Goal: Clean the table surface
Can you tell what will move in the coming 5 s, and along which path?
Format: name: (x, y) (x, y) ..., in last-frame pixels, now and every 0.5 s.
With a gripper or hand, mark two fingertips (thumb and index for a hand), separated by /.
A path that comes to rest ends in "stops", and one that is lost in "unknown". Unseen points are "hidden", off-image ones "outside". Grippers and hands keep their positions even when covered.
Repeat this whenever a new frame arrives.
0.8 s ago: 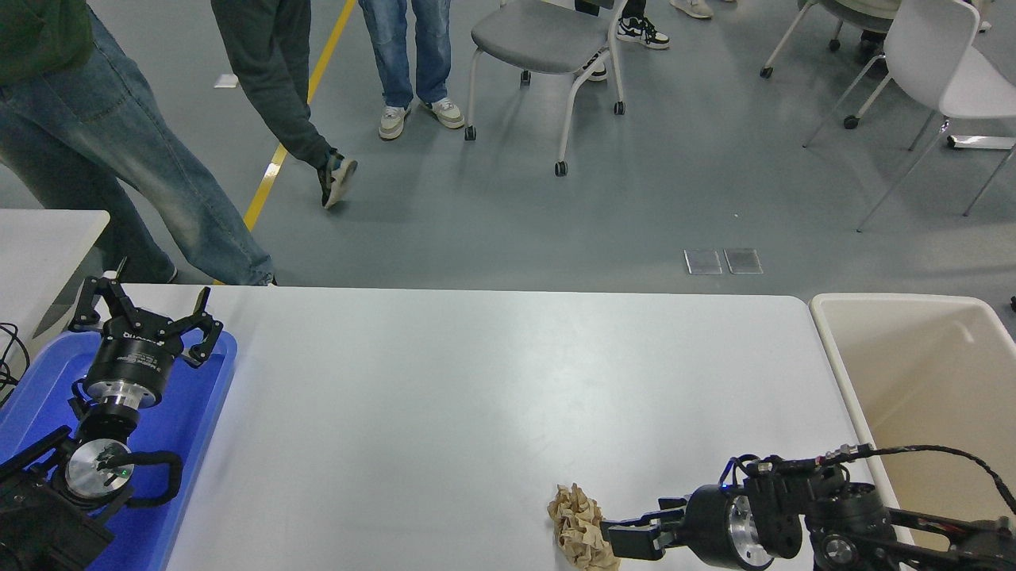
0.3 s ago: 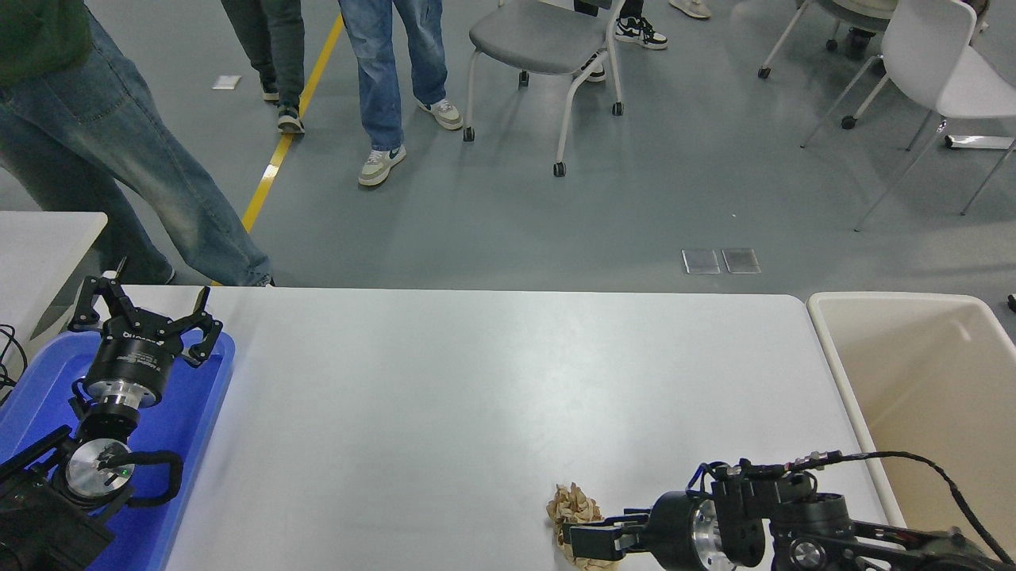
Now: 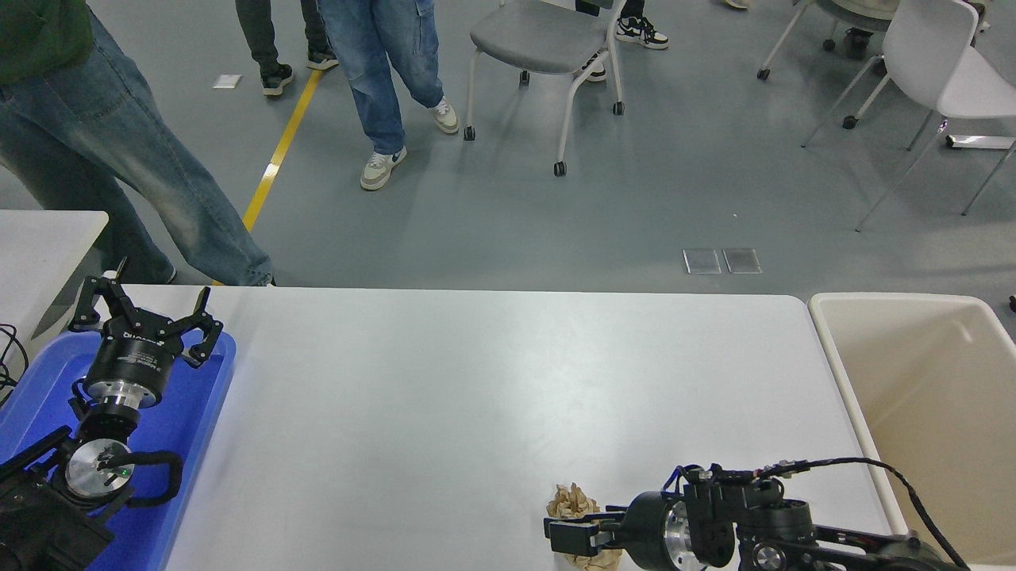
crumpled brown paper: (581, 528) (580, 524) (578, 524) (575, 522) (573, 493) (616, 440) (671, 385) (769, 320) (886, 305) (962, 356) (992, 400)
human hand on the left: outside (303, 16)/(299, 24) (303, 33)/(299, 41) (304, 53)/(299, 60) (289, 46)/(283, 52) (283, 48)/(277, 54) (279, 52)/(273, 58) stops
human hand on the right: outside (463, 3)/(468, 10) (482, 11)/(488, 17) (481, 19)/(487, 25) (484, 36)/(491, 43) (465, 34)/(471, 41) (448, 31)/(454, 38) stops
robot's right gripper: (539, 529)/(595, 518) (532, 532)/(587, 515) (533, 542)/(587, 519) (551, 540)/(553, 539) (554, 516)/(554, 516) (589, 452)/(589, 452) (628, 404)/(628, 404) (732, 314)/(732, 314) (867, 273)/(867, 273) (960, 325)/(960, 325) (997, 398)/(997, 398)

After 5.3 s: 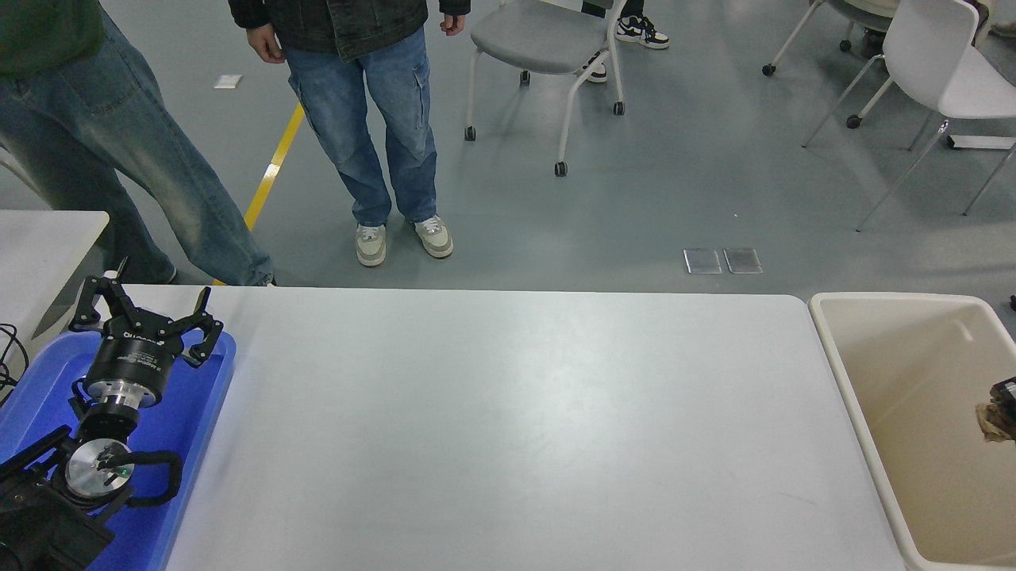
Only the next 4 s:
crumpled brown paper: (1000, 417) (980, 402) (953, 396) hidden hidden hidden hidden hidden hidden
human hand on the left: (283, 57)/(276, 63) (283, 57)/(276, 63) (283, 57)/(276, 63) (283, 58)/(277, 64) (292, 62)/(285, 70) (297, 64)/(289, 73) (294, 62)/(286, 70) (318, 68)/(310, 77) outside
human hand on the right: (441, 30)/(448, 36) (441, 29)/(448, 35) (441, 29)/(448, 35) (440, 27)/(447, 33) (436, 18)/(443, 25) (434, 8)/(441, 14) (435, 0)/(443, 5) outside outside
robot's right gripper: (1004, 403)/(1004, 403) (990, 384)/(990, 384) (963, 345)/(996, 401) (972, 332)/(1004, 387) (990, 318)/(1012, 376) (984, 277)/(957, 335) (900, 239)/(851, 290) (832, 226)/(771, 264) (805, 246)/(752, 285)

